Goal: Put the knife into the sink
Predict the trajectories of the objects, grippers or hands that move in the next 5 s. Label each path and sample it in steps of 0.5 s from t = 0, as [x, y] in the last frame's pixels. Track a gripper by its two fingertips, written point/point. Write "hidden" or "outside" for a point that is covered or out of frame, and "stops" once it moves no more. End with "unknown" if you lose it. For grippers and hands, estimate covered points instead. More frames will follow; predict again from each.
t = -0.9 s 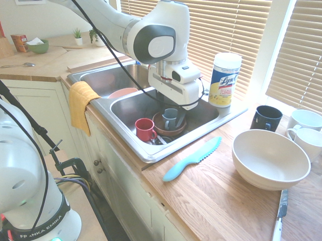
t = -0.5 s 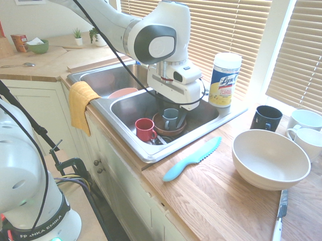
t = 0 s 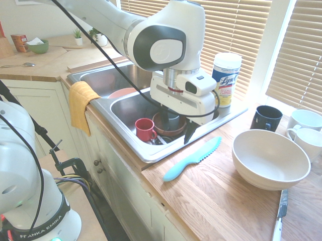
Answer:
light blue plastic knife: [193, 158] [193, 158] [193, 158] [193, 158] [193, 158] [193, 158] [194, 159] [195, 161] [196, 162] [201, 159] [208, 136]
gripper: [187, 141]/[168, 129] [190, 165]/[170, 150] [196, 173]/[176, 158] [198, 176]/[178, 160] [202, 175]/[182, 159] [204, 172]/[184, 157] [205, 171]/[185, 157] [202, 169]/[190, 161] [200, 167]/[195, 164] [203, 165]/[199, 163] [211, 139]/[207, 136]

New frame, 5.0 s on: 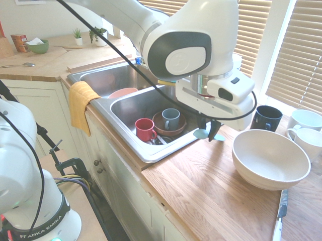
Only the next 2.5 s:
light blue plastic knife: [208, 136] [204, 106] [167, 82] [166, 104] [164, 123] [162, 136]
gripper: [211, 139]/[207, 136] [208, 105]/[203, 103] [173, 88]/[169, 87] [165, 108]/[162, 107] [168, 124]/[166, 122] [164, 139]/[162, 137]

